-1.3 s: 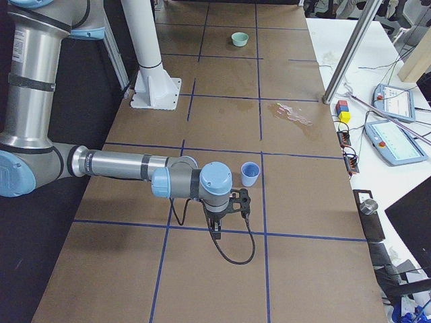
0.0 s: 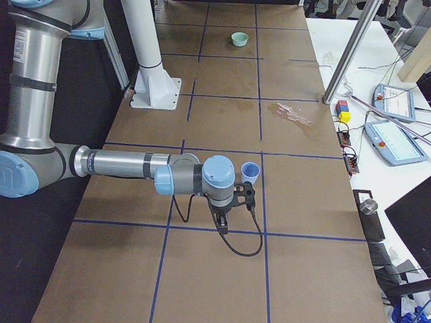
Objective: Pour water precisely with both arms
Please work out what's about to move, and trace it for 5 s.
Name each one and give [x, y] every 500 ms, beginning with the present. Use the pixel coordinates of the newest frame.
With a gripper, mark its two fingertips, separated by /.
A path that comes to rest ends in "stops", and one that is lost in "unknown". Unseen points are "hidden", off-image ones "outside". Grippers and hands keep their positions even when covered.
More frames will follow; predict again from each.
light green bowl: [240, 39] [240, 39] [240, 39] [240, 39] [242, 40] [243, 40] [243, 54] [243, 69] [241, 86] [239, 91] [238, 94]
robot's left gripper: outside/[247, 4] [248, 17]/[247, 22] [243, 31]/[243, 36] [241, 36]/[241, 40] [241, 39]/[241, 39] [244, 40]/[244, 40] [248, 50]/[248, 50] [243, 69]/[243, 69] [241, 85]/[241, 85] [239, 90]/[239, 91] [239, 88]/[240, 92]

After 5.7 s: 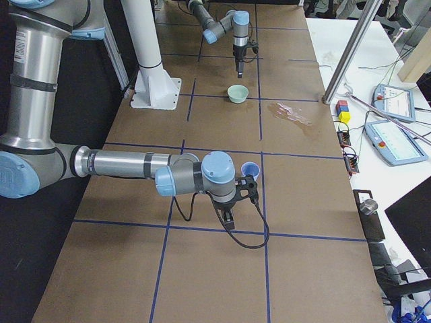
robot's left gripper: [240, 65]/[241, 71] [242, 52]/[241, 58] stops
robot's right gripper: [226, 201]/[231, 224] [232, 183]/[234, 205] [237, 156]/[237, 176] [231, 157]/[232, 176] [230, 159]/[231, 176] [231, 165]/[231, 182] [233, 170]/[234, 186] [237, 170]/[238, 186] [246, 170]/[247, 186] [253, 167]/[255, 182] [254, 169]/[255, 184]

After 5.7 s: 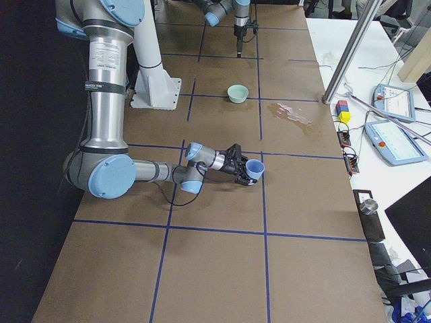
light blue cup: [254, 171] [258, 155] [263, 139] [267, 123] [257, 107] [253, 102] [249, 97] [246, 93] stops
robot's right gripper: [257, 168]/[258, 181] [260, 152]/[263, 164] [265, 138]/[269, 149] [268, 122]/[272, 132] [260, 107]/[264, 115] [251, 97]/[254, 103] [248, 96]/[252, 97] [248, 97]/[253, 94] [248, 97]/[252, 92] stops

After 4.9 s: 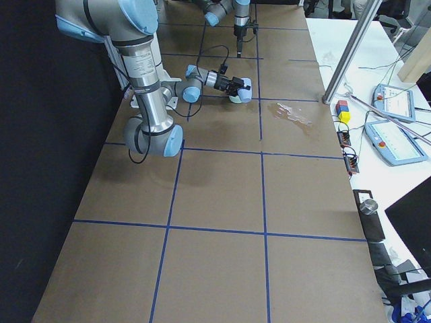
light blue cup: [245, 90] [245, 90] [245, 90] [244, 89] [244, 89] [244, 89] [244, 88] [244, 87] [244, 85] [243, 81] [242, 77]
robot's right gripper: [247, 96]/[251, 90] [247, 96]/[251, 89] [247, 96]/[251, 89] [247, 96]/[251, 89] [246, 96]/[251, 89] [246, 96]/[251, 89] [246, 96]/[251, 88] [246, 95]/[250, 88] [246, 92]/[250, 85] [246, 85]/[250, 80] [244, 78]/[249, 81]

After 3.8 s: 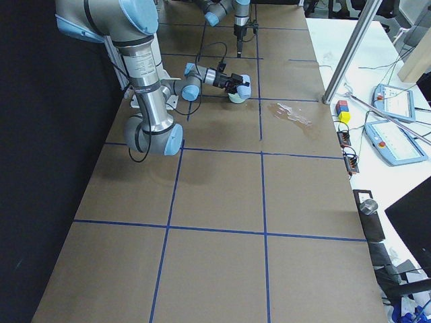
light blue cup: [244, 87] [243, 82] [243, 78] [244, 87] [246, 102] [249, 124] [251, 149] [252, 164] [251, 173] stops
robot's right gripper: [246, 94]/[250, 87] [246, 87]/[251, 81] [245, 79]/[249, 79] [246, 78]/[249, 87] [249, 96]/[250, 106] [249, 124]/[250, 135] [254, 149]/[254, 162] [256, 162]/[256, 174] [255, 171]/[255, 184] [255, 172]/[255, 185] [255, 168]/[255, 184]

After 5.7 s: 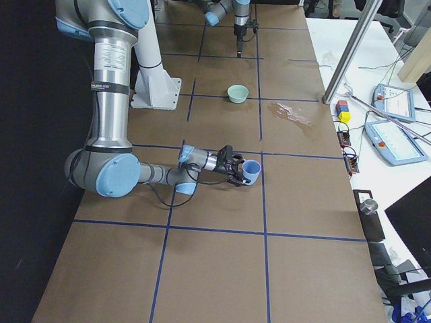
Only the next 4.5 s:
robot's left gripper: [240, 52]/[240, 59] [240, 52]/[240, 58] [240, 52]/[240, 58] [240, 52]/[240, 58] [240, 53]/[240, 59] [238, 56]/[239, 63] [236, 63]/[237, 69] [236, 71]/[238, 77] [234, 76]/[236, 82] [235, 82]/[238, 89]
robot's right gripper: [249, 165]/[249, 181] [238, 165]/[239, 181] [230, 168]/[232, 186] [225, 173]/[227, 191] [231, 183]/[234, 202] [242, 195]/[246, 216] [241, 213]/[246, 236] [232, 214]/[235, 239] [226, 206]/[228, 231] [219, 207]/[221, 232]

